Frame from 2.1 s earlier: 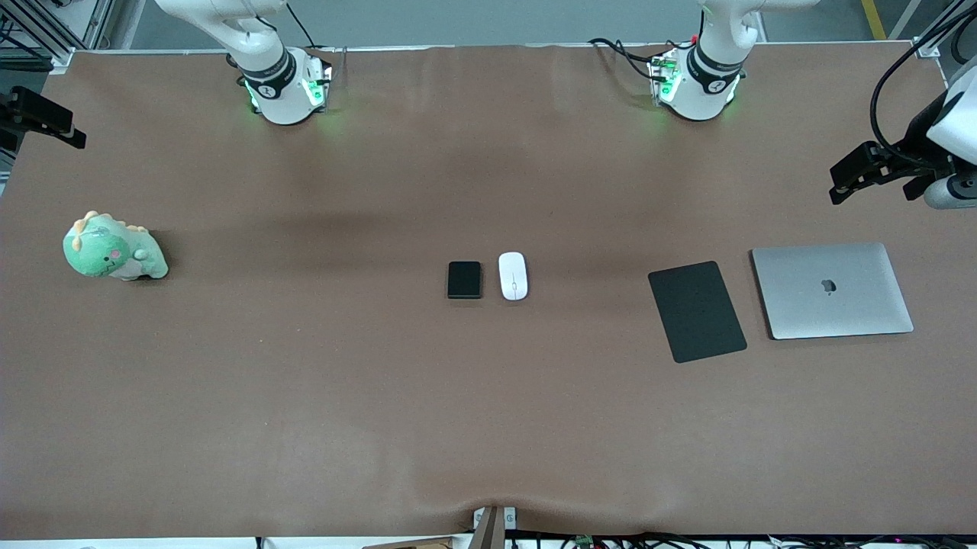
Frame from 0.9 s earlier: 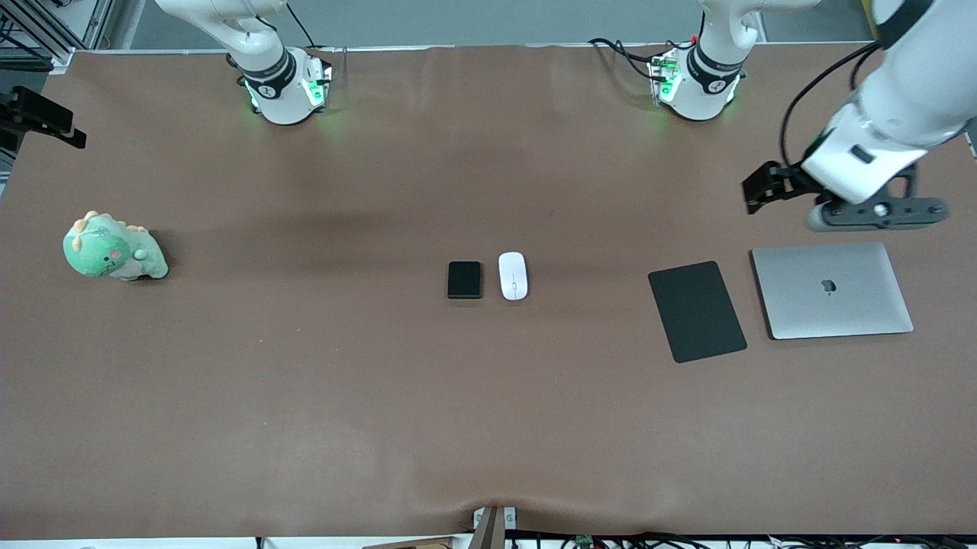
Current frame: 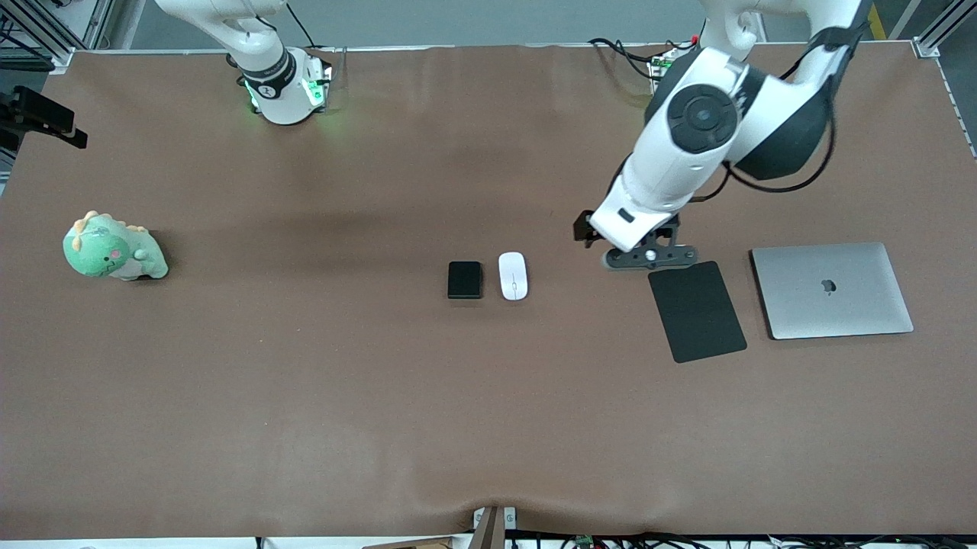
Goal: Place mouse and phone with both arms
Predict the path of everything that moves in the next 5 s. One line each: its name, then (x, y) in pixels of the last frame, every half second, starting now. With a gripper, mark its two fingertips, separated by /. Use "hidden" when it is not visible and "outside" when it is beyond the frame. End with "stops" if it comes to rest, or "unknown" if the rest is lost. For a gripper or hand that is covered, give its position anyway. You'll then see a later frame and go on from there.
white computer mouse: (513, 276) (513, 276) (513, 276) (513, 276) (513, 276) (513, 276) (513, 276) (529, 292) hidden hidden (704, 302)
robot's left gripper: (589, 243)/(640, 241) (534, 260)/(580, 258) (515, 267)/(557, 265) (500, 270)/(539, 266) (492, 270)/(530, 266) (496, 272)/(531, 267) (501, 272)/(525, 269) (509, 286)/(535, 283) (584, 301)/(613, 296) (660, 295)/(690, 291) (688, 292)/(716, 289)
robot's right gripper: (20, 144)/(84, 142) (20, 144)/(84, 142) (20, 144)/(84, 142) (20, 144)/(84, 142) (20, 144)/(84, 142) (20, 144)/(84, 142) (20, 144)/(84, 142) (20, 144)/(85, 142) (25, 145)/(89, 142) (57, 167)/(116, 162) (84, 194)/(140, 188)

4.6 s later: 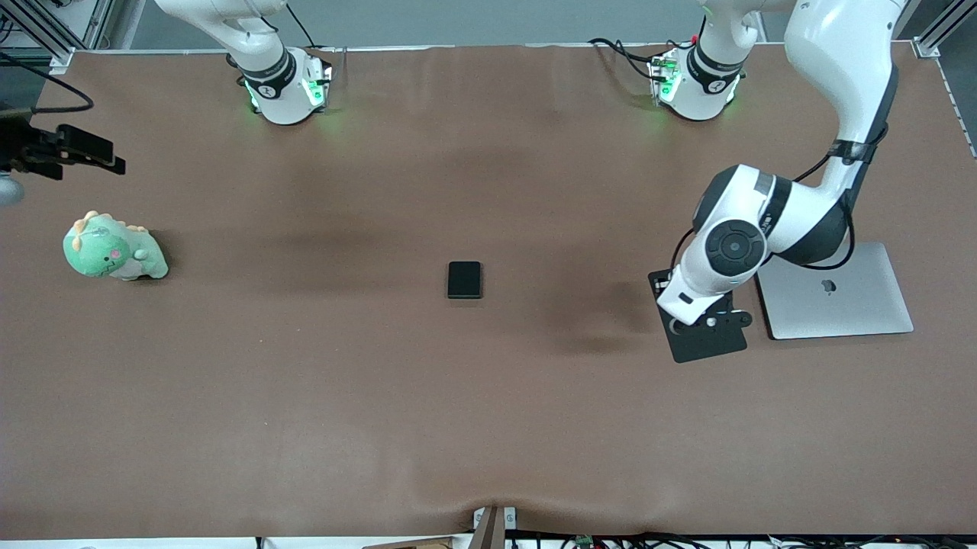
robot's left gripper: (668, 292)/(698, 288) (692, 294)/(720, 291) (693, 302)/(719, 299) (686, 305)/(711, 302) (683, 306)/(713, 302) (693, 319)/(735, 314) (730, 305)/(781, 297) (774, 270)/(835, 260) (811, 221)/(878, 212) (847, 197)/(914, 192) (847, 187)/(915, 183)
robot's right gripper: (63, 172)/(121, 167) (86, 197)/(142, 191) (122, 219)/(176, 208) (160, 232)/(208, 223) (227, 244)/(275, 233) (310, 244)/(359, 241) (366, 250)/(413, 249) (403, 262)/(447, 264) (436, 275)/(476, 276) (442, 277)/(481, 278) (446, 276)/(484, 277)

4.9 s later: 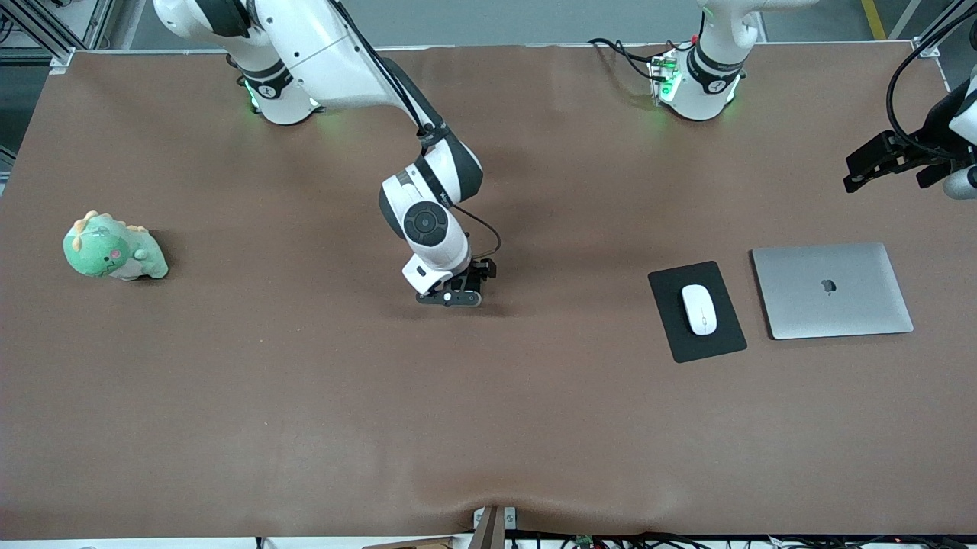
small black phone: (464, 279) (463, 280) (461, 281) (411, 287) (334, 281) (282, 270) (245, 258) (221, 252) stops
robot's left gripper: (849, 187)/(916, 182) (833, 188)/(900, 185) (827, 192)/(893, 190) (823, 212)/(889, 210) (821, 218)/(886, 216) (811, 216)/(876, 216) stops
robot's right gripper: (445, 276)/(484, 277) (449, 277)/(483, 278) (444, 277)/(475, 279) (400, 275)/(433, 284) (322, 269)/(356, 277) (270, 263)/(301, 268) (228, 252)/(258, 254) (207, 249)/(237, 250) (206, 251)/(235, 252) (204, 250)/(239, 250) (190, 255)/(226, 252)

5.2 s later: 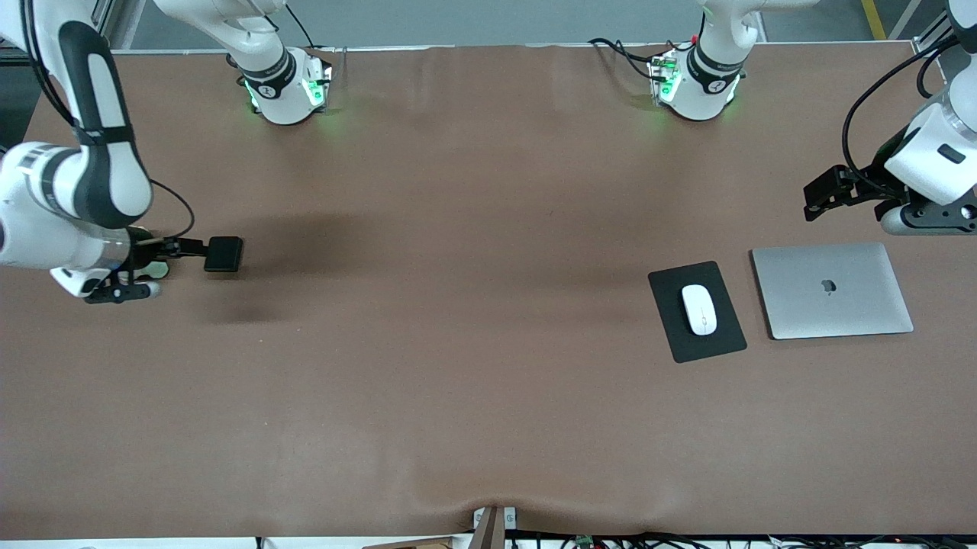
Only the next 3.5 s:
robot's left gripper: (809, 215)/(874, 215) (810, 215)/(875, 215) (814, 212)/(880, 212) (834, 211)/(901, 208) (840, 206)/(906, 203) stops
robot's right gripper: (166, 256)/(205, 251) (138, 249)/(180, 241) (86, 222)/(139, 210) (62, 205)/(113, 178) (38, 177)/(93, 152) (29, 167)/(86, 144) (23, 166)/(82, 145) (30, 161)/(89, 153)

